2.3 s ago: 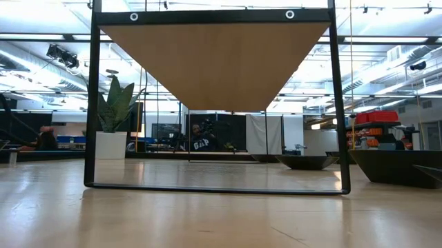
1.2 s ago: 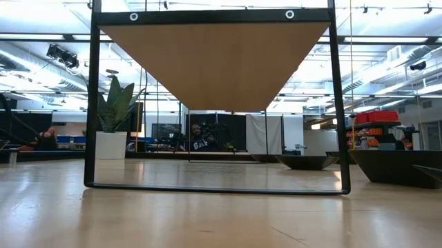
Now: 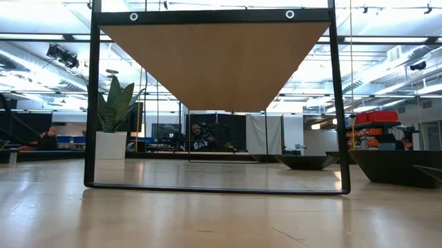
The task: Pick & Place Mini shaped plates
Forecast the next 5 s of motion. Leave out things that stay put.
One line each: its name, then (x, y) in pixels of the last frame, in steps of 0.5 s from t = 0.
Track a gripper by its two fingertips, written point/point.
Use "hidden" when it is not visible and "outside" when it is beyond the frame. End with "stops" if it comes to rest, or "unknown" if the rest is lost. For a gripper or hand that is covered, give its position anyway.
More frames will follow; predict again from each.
black robot gripper: outside outside outside outside (167, 30)/(163, 35) (202, 30)/(193, 35) (219, 31)/(204, 37) (218, 37)/(203, 43) (208, 47)/(196, 52) (200, 56)/(190, 59) (200, 59)/(192, 61)

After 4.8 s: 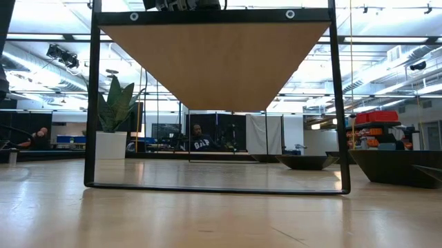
black robot gripper: (200, 59)/(192, 61) (200, 59)/(192, 61) (200, 59)/(192, 61) (175, 59)/(173, 56) (137, 65)/(140, 56) (96, 74)/(105, 59) (64, 78)/(82, 61) (39, 82)/(64, 62) outside outside outside

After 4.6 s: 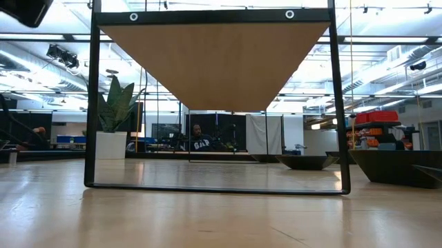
small black plate: hidden hidden hidden hidden hidden hidden hidden (55, 23) (110, 26) hidden hidden
black robot gripper: outside outside outside outside outside outside outside (55, 16)/(55, 27) (137, 23)/(137, 34) (175, 28)/(175, 38) (197, 30)/(194, 40)

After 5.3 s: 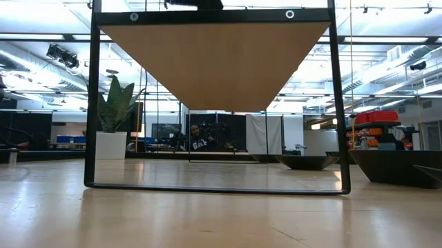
black robot gripper: (207, 31)/(204, 41) (201, 36)/(198, 45) (195, 42)/(191, 49) (193, 47)/(188, 54) (188, 52)/(183, 59) (183, 56)/(178, 63) (184, 56)/(177, 64) (188, 55)/(174, 65) (179, 51)/(166, 60) (166, 45)/(152, 54) (143, 42)/(128, 51)

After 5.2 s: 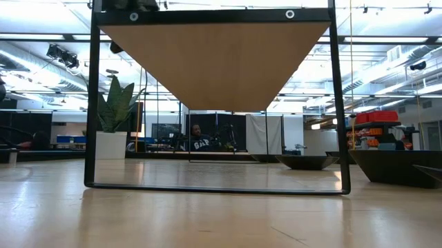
black robot gripper: (131, 43)/(115, 52) (129, 36)/(115, 45) (138, 24)/(126, 28) (139, 30)/(129, 36) (115, 59)/(104, 77) (109, 68)/(100, 91) (109, 71)/(100, 91) (109, 73)/(100, 87) (109, 75)/(100, 84) (112, 61)/(102, 68) (110, 53)/(101, 61)

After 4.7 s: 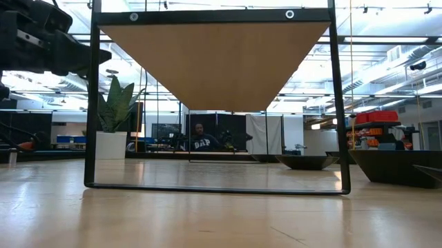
black robot gripper: (111, 55)/(102, 63) (110, 52)/(101, 60) (110, 52)/(101, 59) (110, 51)/(101, 59) (110, 51)/(101, 59) (110, 42)/(101, 49) (109, 28)/(101, 36) outside outside outside outside

